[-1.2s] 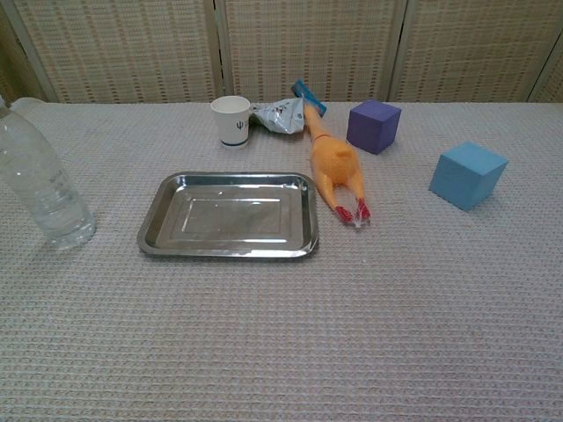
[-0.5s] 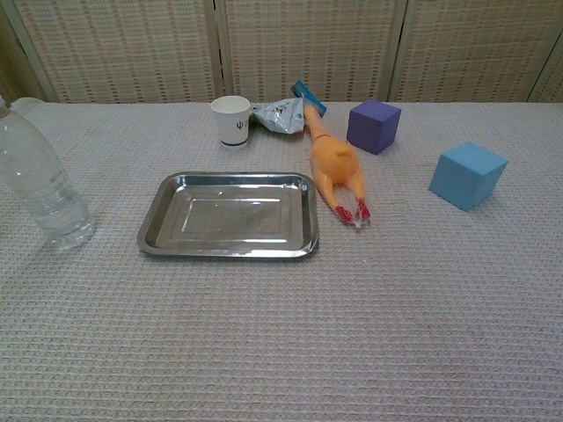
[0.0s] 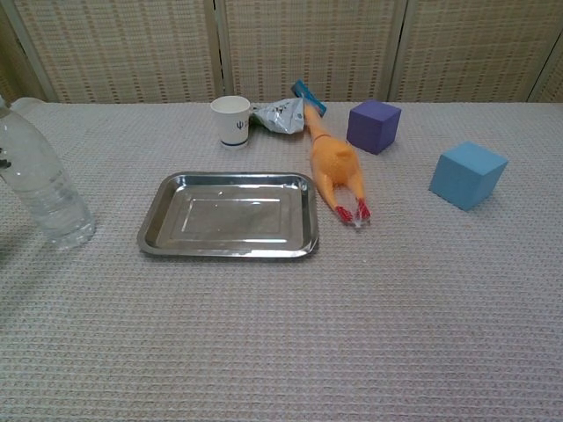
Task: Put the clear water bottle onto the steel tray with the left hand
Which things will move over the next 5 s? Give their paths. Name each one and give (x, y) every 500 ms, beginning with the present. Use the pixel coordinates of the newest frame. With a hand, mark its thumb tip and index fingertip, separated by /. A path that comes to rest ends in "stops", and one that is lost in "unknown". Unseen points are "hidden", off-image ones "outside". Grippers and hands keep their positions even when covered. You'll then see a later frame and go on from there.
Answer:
clear water bottle: (38, 176) (44, 170) (53, 166) (50, 165) (36, 157) (9, 130) (35, 129) (16, 124) (19, 70) (36, 93) (47, 100)
left robot hand: (0, 224)/(4, 150) (43, 206)/(47, 144) (67, 197)/(67, 141) (70, 188)/(72, 145) (59, 178)/(66, 147) outside (59, 144)/(75, 110) (22, 131)/(29, 98) (13, 58)/(23, 32) (44, 96)/(58, 65) (67, 118)/(80, 80)

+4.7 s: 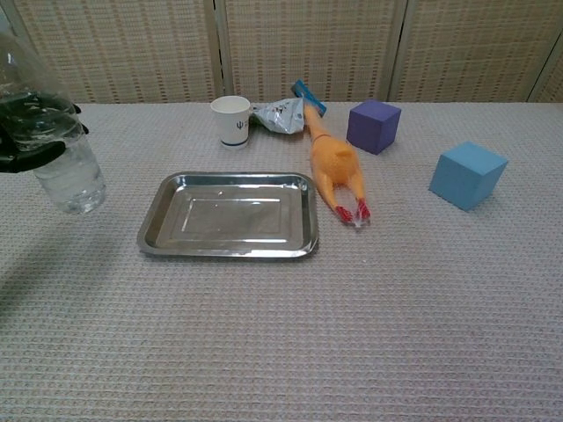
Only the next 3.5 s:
clear water bottle: (44, 126) (49, 83) (126, 120) (182, 149) (199, 159) (192, 160) (186, 161) (186, 159)
left robot hand: (65, 145)/(79, 109) (69, 99)/(81, 61) (145, 145)/(156, 107) (199, 177)/(207, 138) (214, 189)/(215, 140) (204, 190)/(202, 135) (175, 193)/(179, 135) (146, 200)/(158, 137)

